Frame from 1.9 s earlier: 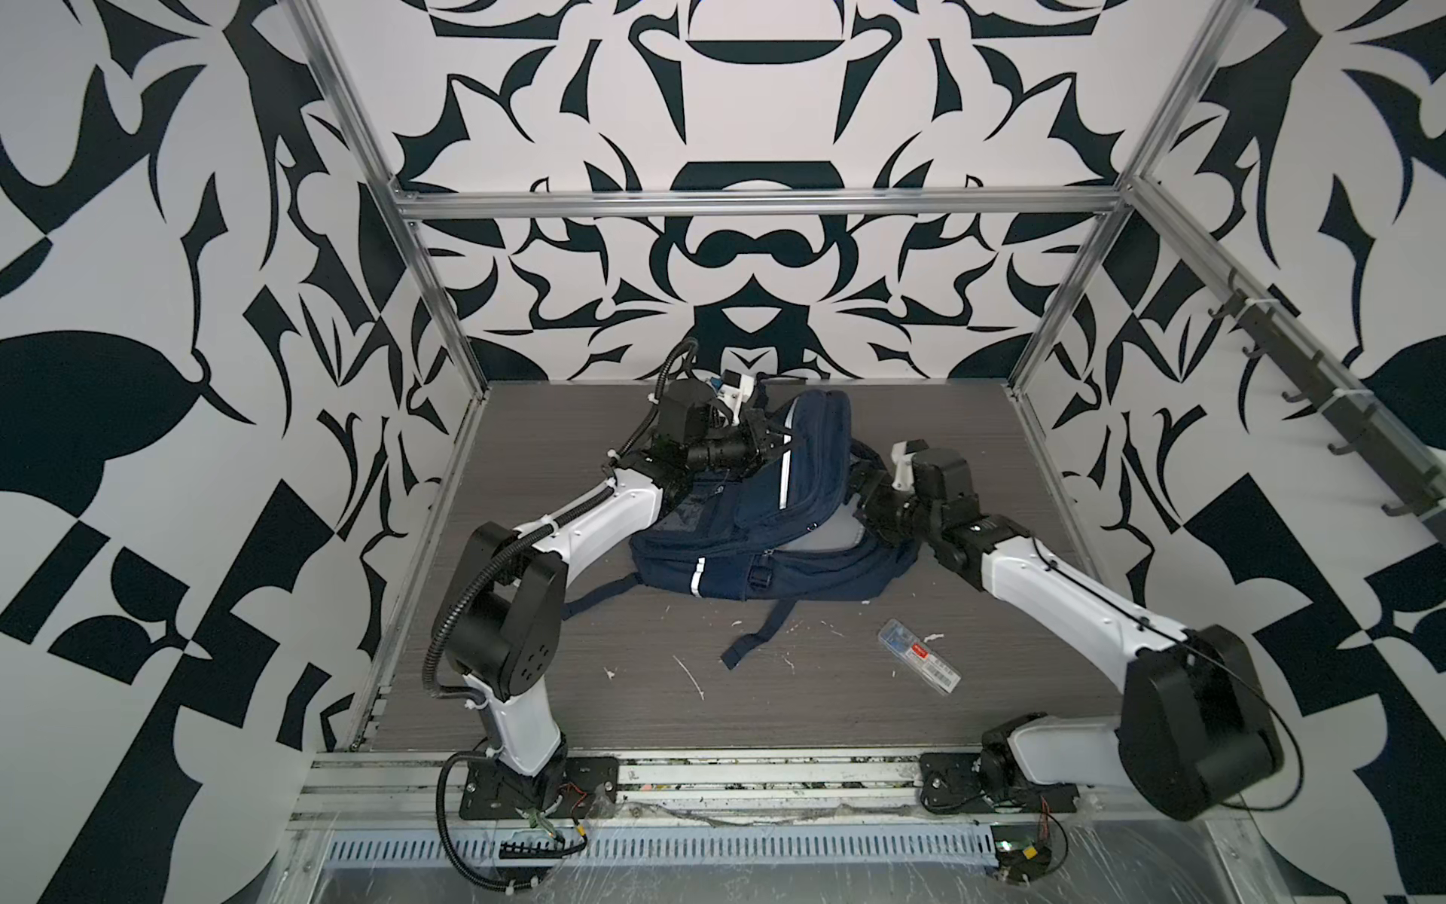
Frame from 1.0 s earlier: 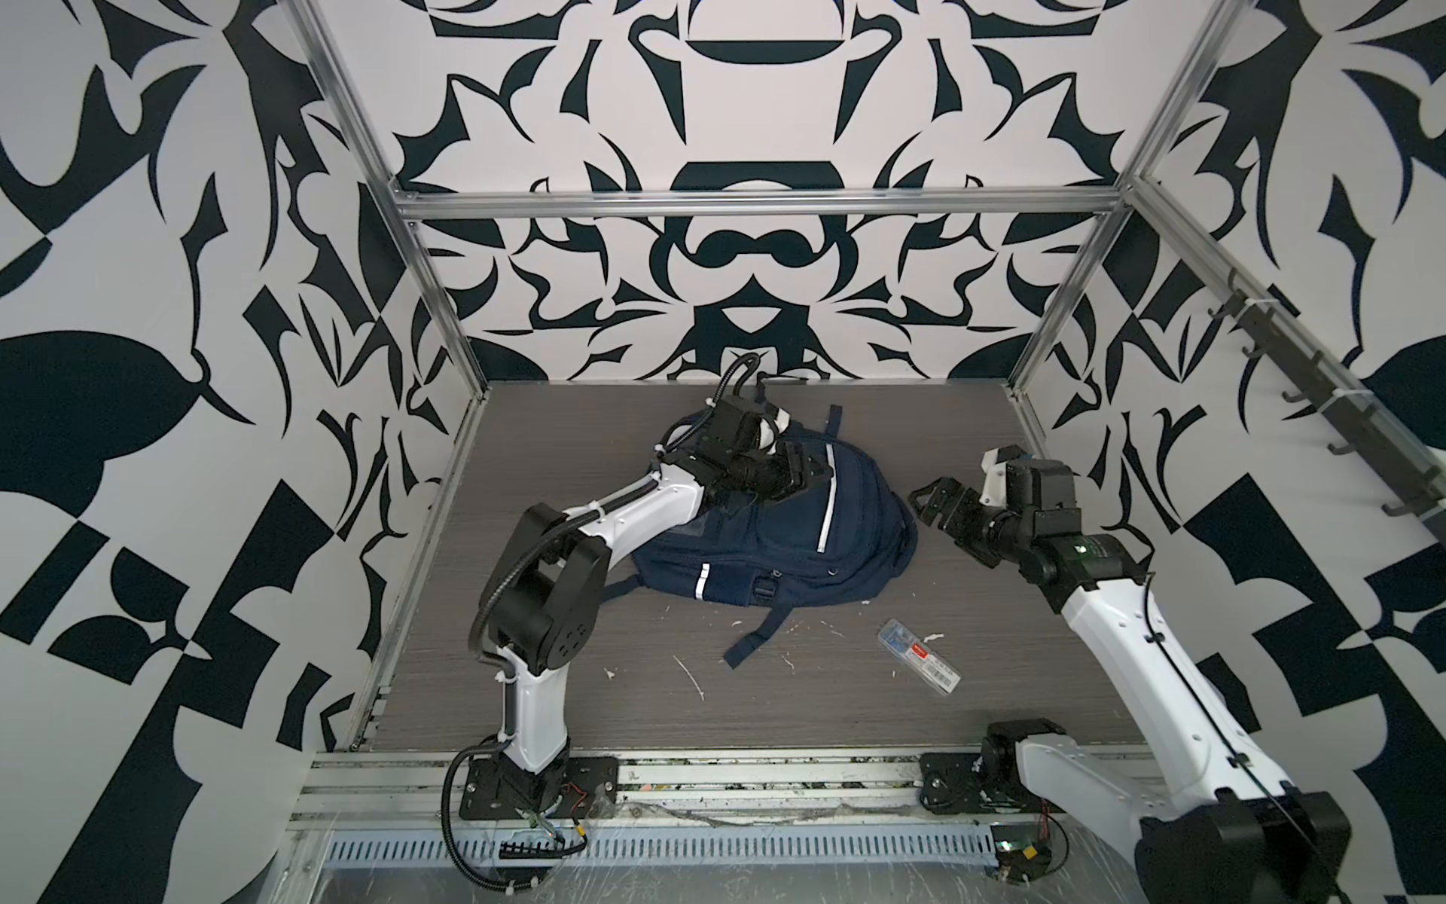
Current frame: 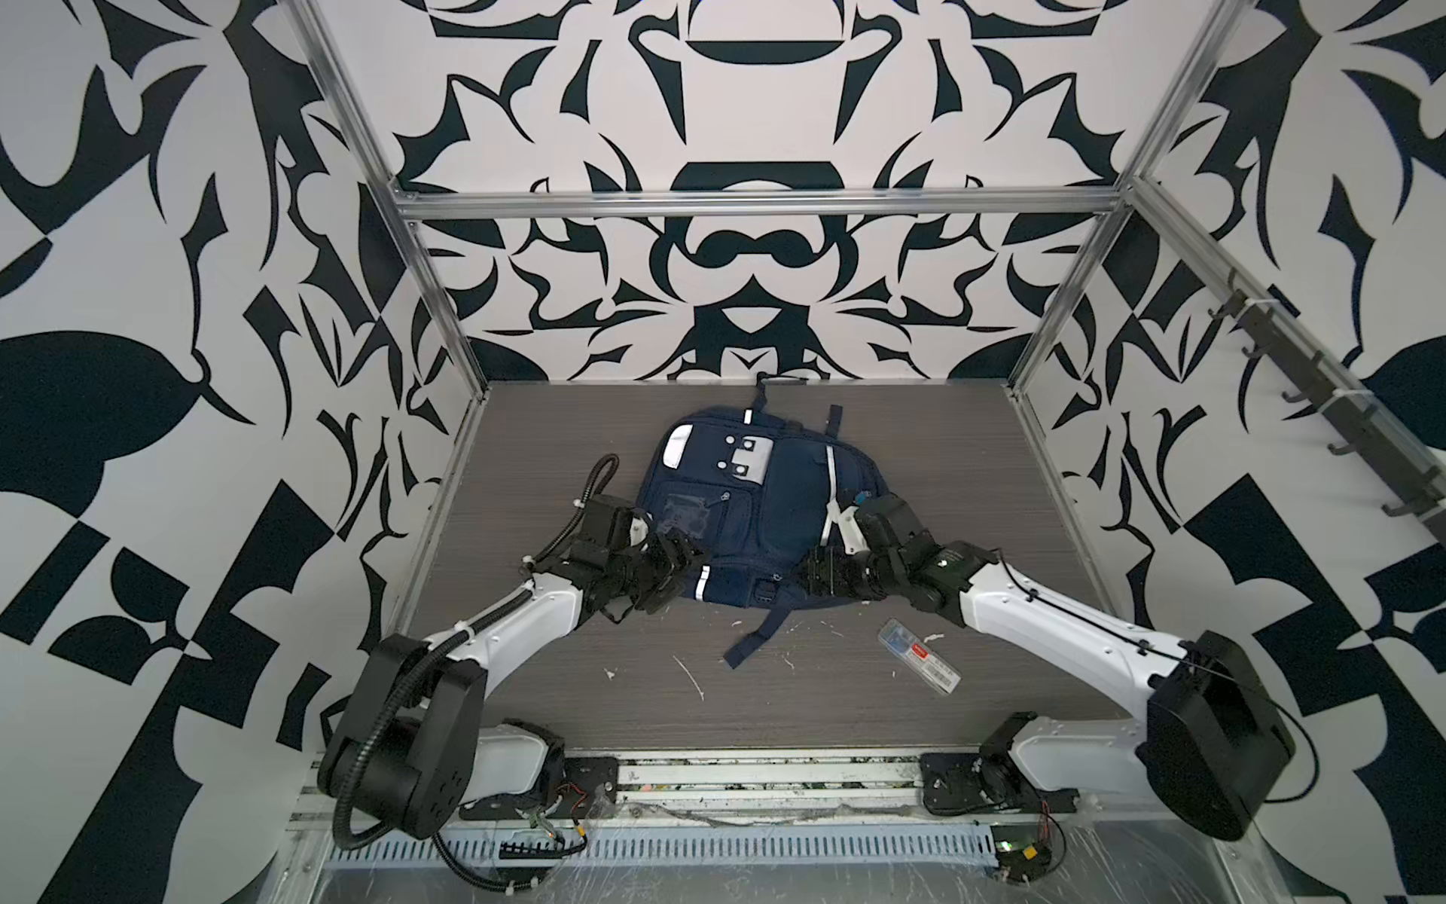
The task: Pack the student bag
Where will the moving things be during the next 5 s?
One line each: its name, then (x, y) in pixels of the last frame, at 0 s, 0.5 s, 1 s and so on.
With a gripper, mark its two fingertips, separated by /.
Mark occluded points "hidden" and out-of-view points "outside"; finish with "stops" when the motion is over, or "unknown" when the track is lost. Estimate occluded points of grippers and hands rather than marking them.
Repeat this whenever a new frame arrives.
navy blue backpack: (766, 513) (768, 513) (773, 506) (775, 506) (780, 497) (786, 497) (793, 496) (802, 493) stops
left gripper: (689, 574)/(694, 551) (685, 551)/(689, 533) (682, 545)/(685, 533) (685, 538)/(687, 527) (696, 531)/(698, 518) (703, 529)/(706, 515) (712, 523)/(714, 509) (723, 506)/(726, 493) stops
right gripper: (804, 581)/(804, 563) (782, 588)/(782, 572) (782, 583)/(782, 570) (770, 572)/(770, 560) (784, 576)/(786, 565) (785, 569)/(787, 556) (792, 558)/(794, 544) (813, 537)/(816, 524) (815, 533)/(817, 520) (823, 523)/(826, 509) (829, 517)/(831, 503)

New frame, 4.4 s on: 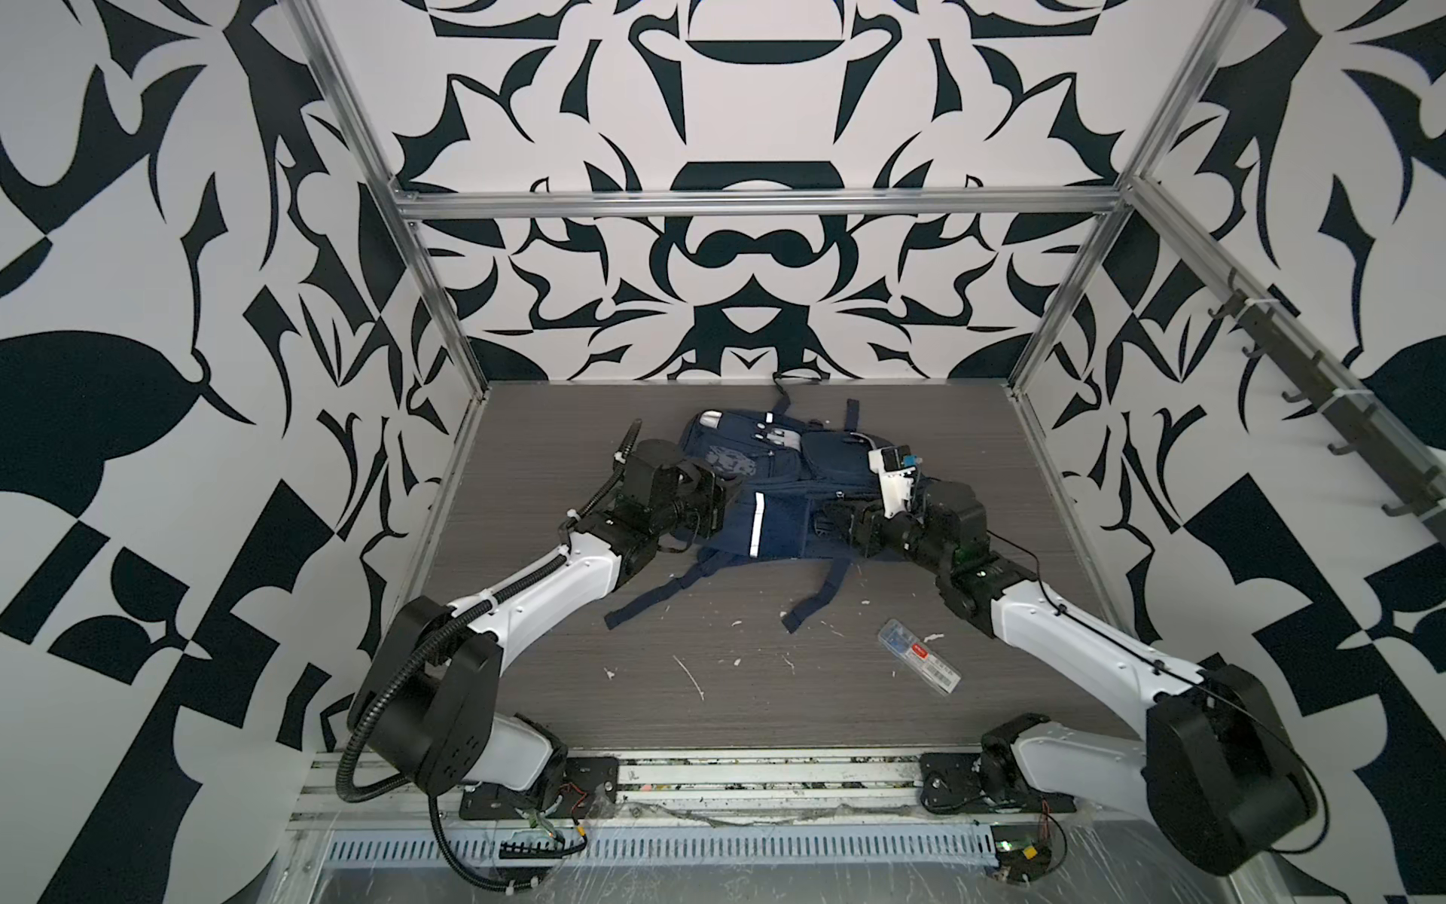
navy blue backpack: (804, 488) (804, 487) (804, 487) (804, 484) (790, 481) (777, 477) (764, 472) (758, 475) stops
left gripper: (727, 502)/(730, 488) (727, 500)/(730, 487) (727, 498)/(730, 485) (727, 497)/(730, 484) (706, 487)/(709, 474) (686, 470)/(688, 457) (666, 443)/(669, 429) (685, 478)/(687, 463) (704, 513)/(705, 497) (715, 511)/(715, 499) (719, 513)/(719, 500)
right gripper: (822, 524)/(825, 511) (828, 518)/(830, 504) (834, 511)/(836, 498) (838, 506)/(841, 493) (847, 512)/(849, 498) (845, 521)/(847, 508) (829, 536)/(829, 522) (800, 536)/(799, 523) (771, 536)/(769, 524) (755, 537)/(753, 526) (760, 542)/(758, 531)

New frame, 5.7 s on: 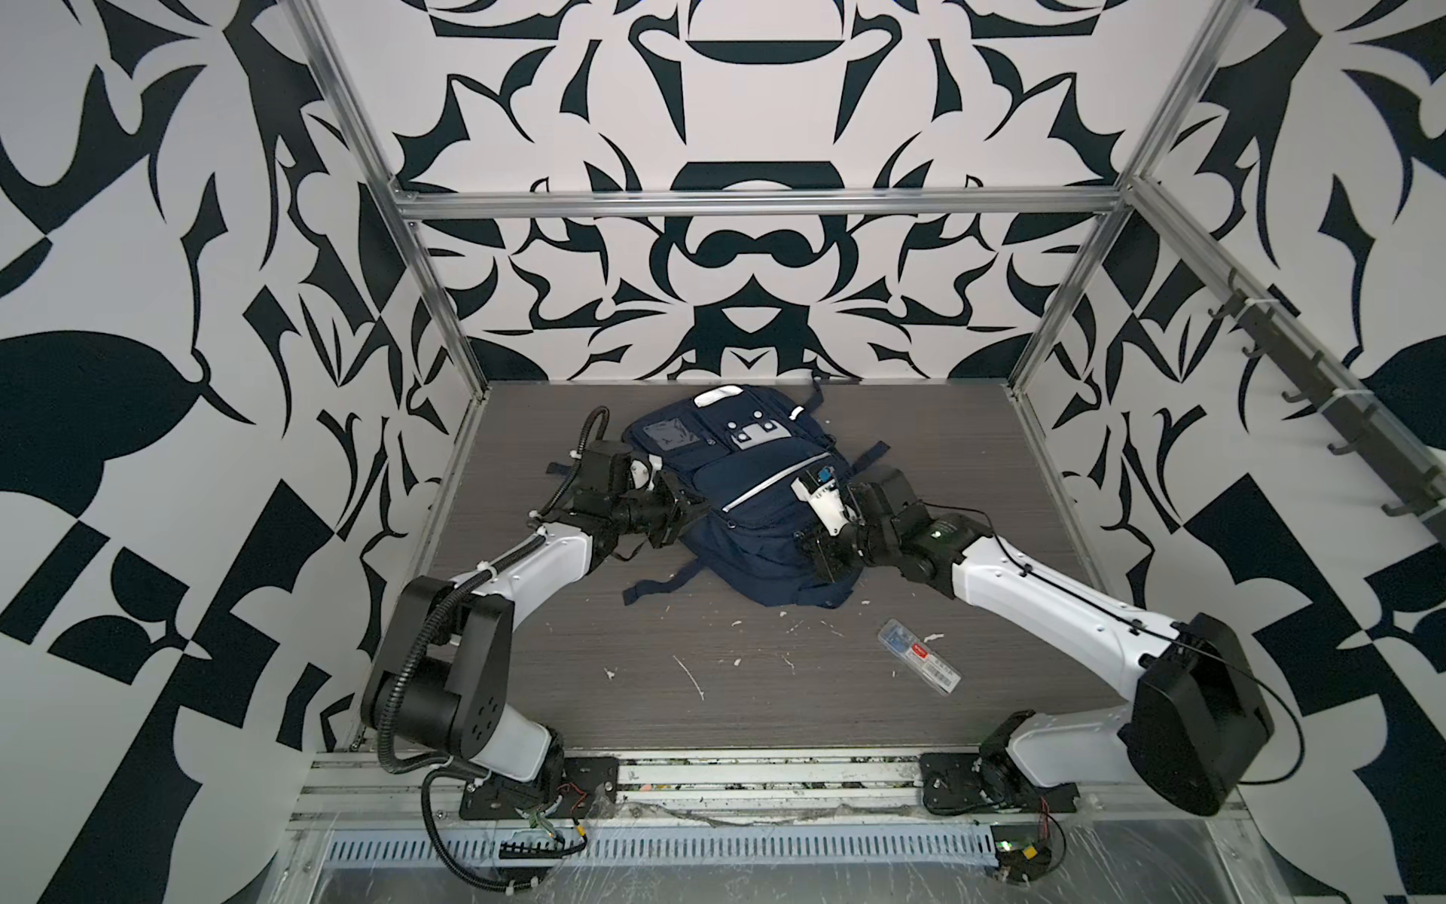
navy blue backpack: (748, 490) (748, 502) (730, 502) (723, 502) (723, 502) (714, 507) (714, 516) (714, 520) (725, 525) stops
left gripper: (700, 518)/(700, 506) (680, 499)/(680, 488) (696, 546)/(696, 533) (697, 558)/(697, 545) (689, 547)/(689, 535) (663, 541)/(663, 530) stops
right gripper: (804, 551)/(802, 540) (831, 533)/(829, 522) (790, 541)/(786, 530) (762, 550)/(758, 539) (745, 559)/(742, 547) (768, 546)/(766, 535) (800, 530)/(798, 518) (805, 520)/(802, 508) (820, 514)/(813, 503) (831, 517)/(826, 505) (866, 530)/(865, 521)

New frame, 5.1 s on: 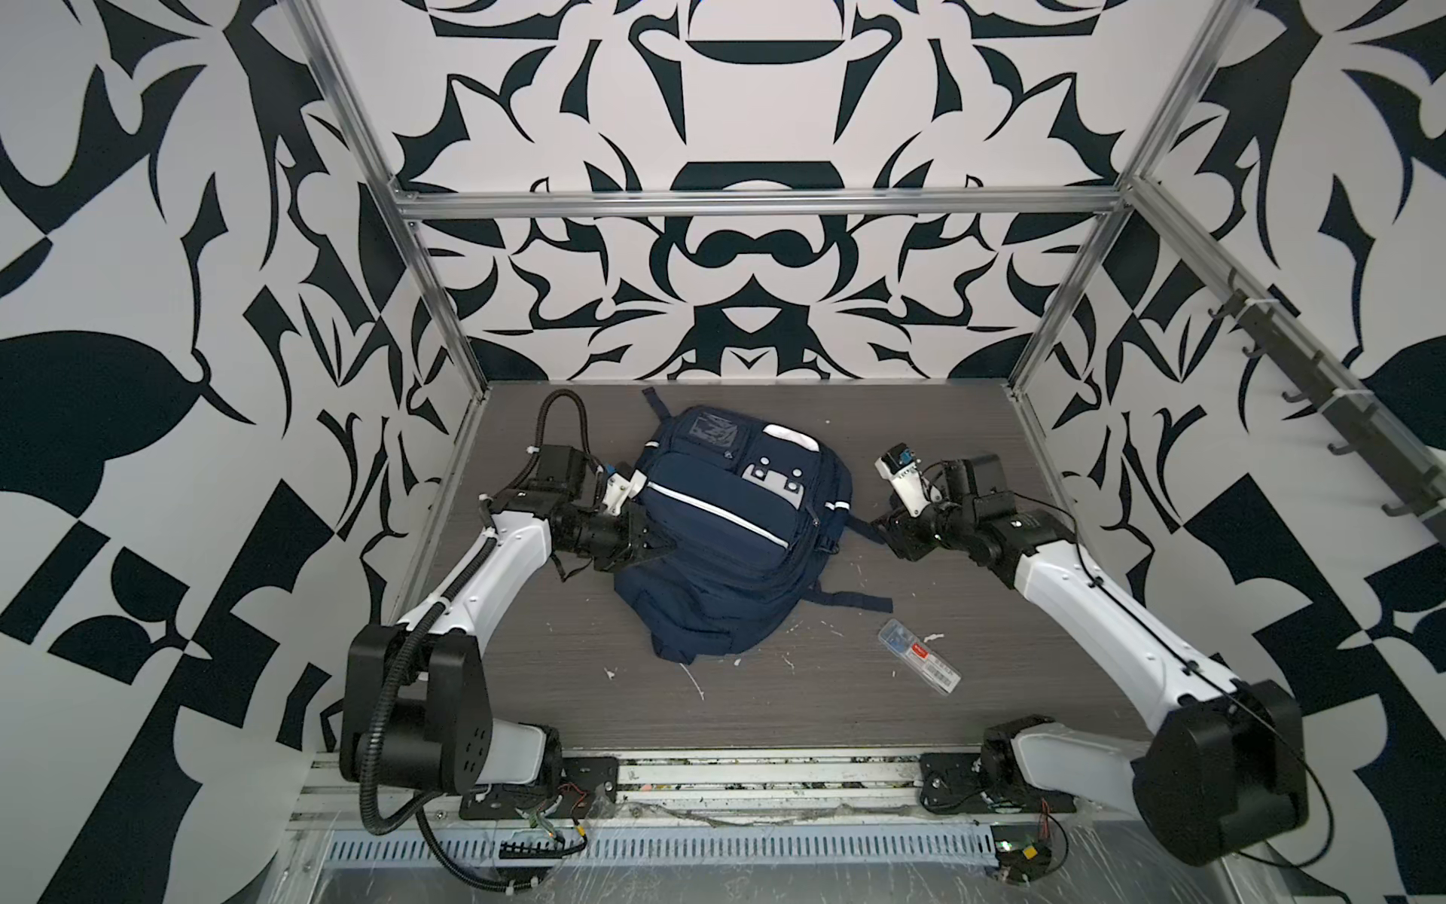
left gripper: (662, 545)/(662, 536) (661, 544)/(661, 531) (651, 542)/(652, 525) (643, 538)/(644, 520) (639, 532)/(640, 516) (641, 531)/(641, 515) (644, 538)/(644, 522) (644, 540)/(644, 524) (643, 544)/(644, 529) stops
right gripper: (874, 533)/(874, 524) (826, 543)/(825, 532) (804, 546)/(801, 534) (800, 546)/(795, 535) (801, 553)/(795, 544) (802, 558)/(795, 549) (800, 558)/(793, 549) (798, 562)/(791, 553) (793, 573)/(786, 564) (789, 583)/(782, 574) (790, 589)/(784, 579)

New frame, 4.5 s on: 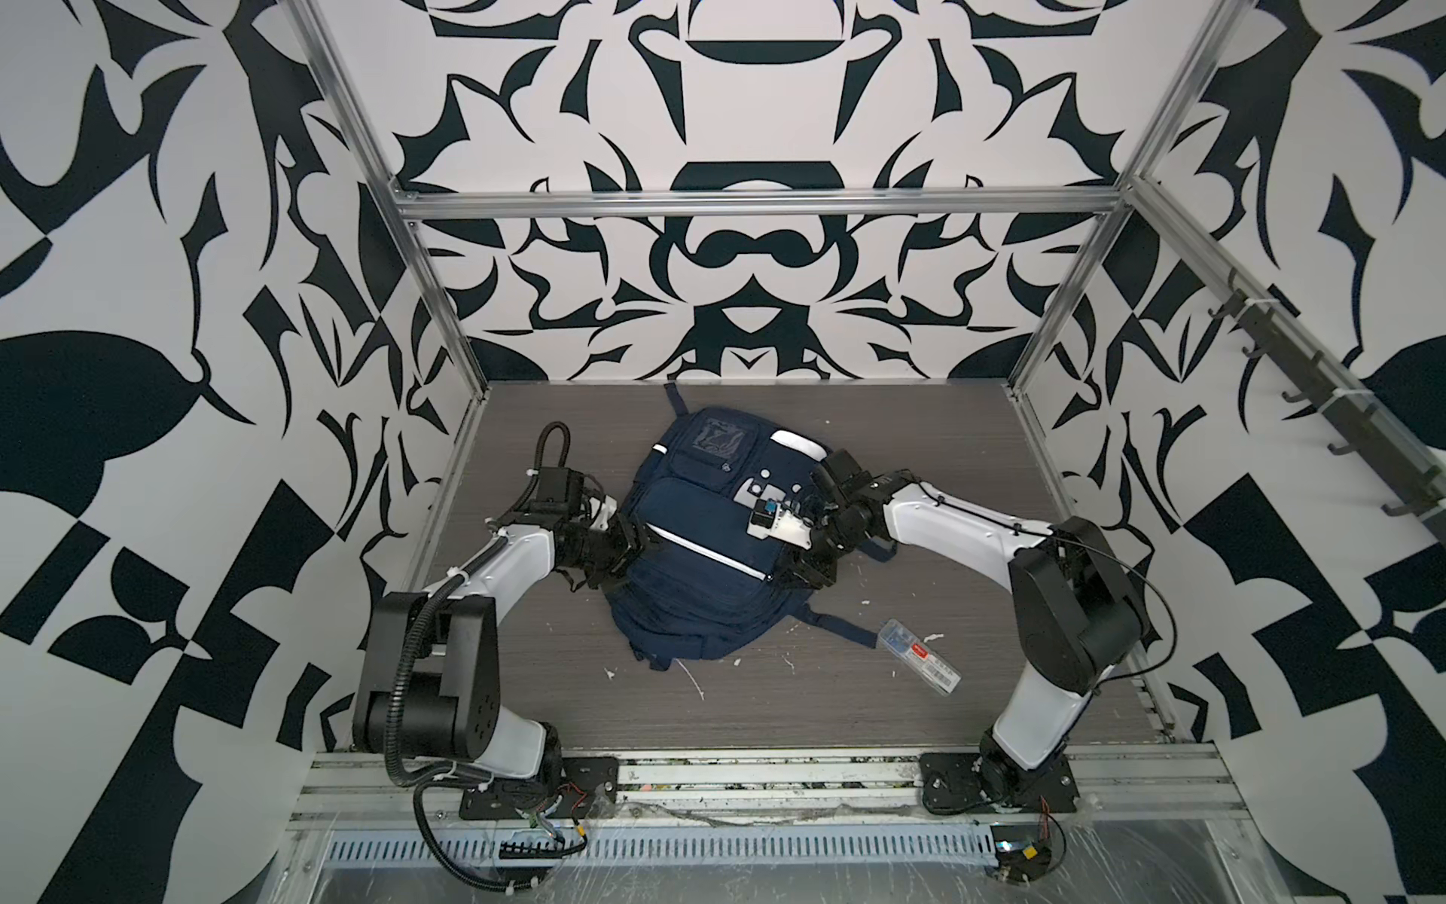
navy blue backpack: (725, 533) (733, 532) (741, 532) (752, 527) (763, 524) (757, 526) (759, 524) (769, 517) (753, 508) (735, 511) (731, 511)
left gripper: (642, 549)/(644, 533) (645, 552)/(647, 537) (649, 554)/(649, 540) (659, 549)/(659, 536) (676, 539)/(675, 525) (685, 517)/(682, 501) (694, 468)/(694, 452) (701, 483)/(701, 469) (687, 522)/(689, 510) (689, 548)/(692, 537) (687, 527)/(693, 518)
right gripper: (789, 583)/(782, 574) (790, 589)/(784, 579) (792, 595)/(787, 584) (789, 600)/(785, 589) (772, 601)/(770, 590) (774, 593)/(772, 581) (798, 581)/(795, 570) (818, 577)/(814, 566) (829, 541)/(825, 529) (822, 510)/(817, 499) (821, 509)/(816, 498)

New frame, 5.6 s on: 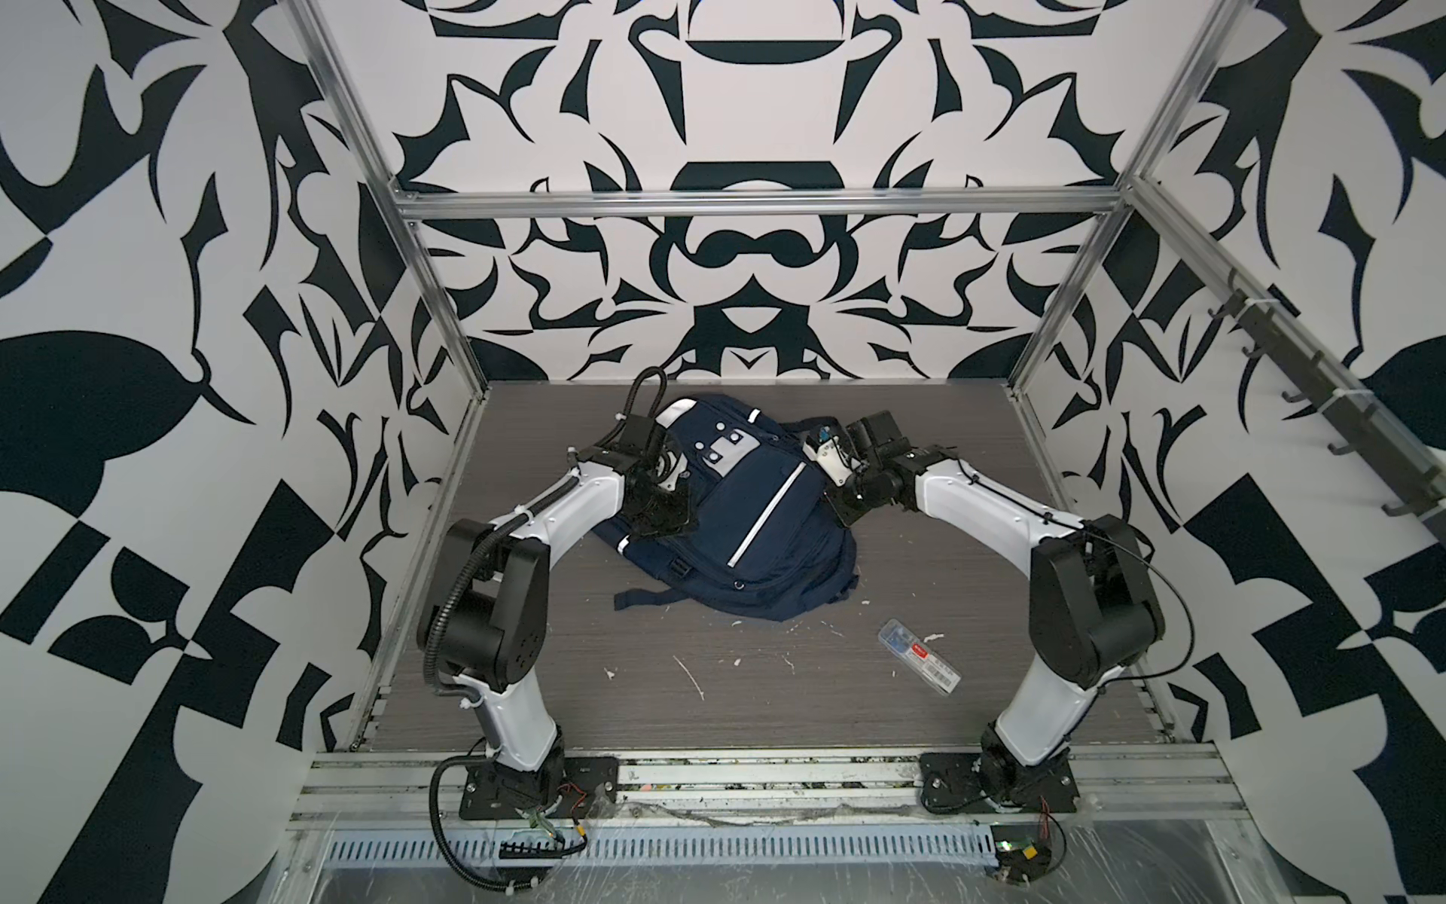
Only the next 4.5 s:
left gripper: (685, 527)/(691, 518) (691, 530)/(696, 521) (694, 527)/(697, 517) (698, 529)/(700, 517) (705, 528)/(707, 517) stops
right gripper: (829, 506)/(825, 495) (818, 546)/(813, 535) (793, 570)/(790, 559) (785, 589)/(782, 578) (776, 594)/(774, 582) (759, 584)/(758, 573) (759, 577)/(759, 566) (787, 577)/(786, 566) (784, 577)/(782, 565) (770, 570)/(770, 558)

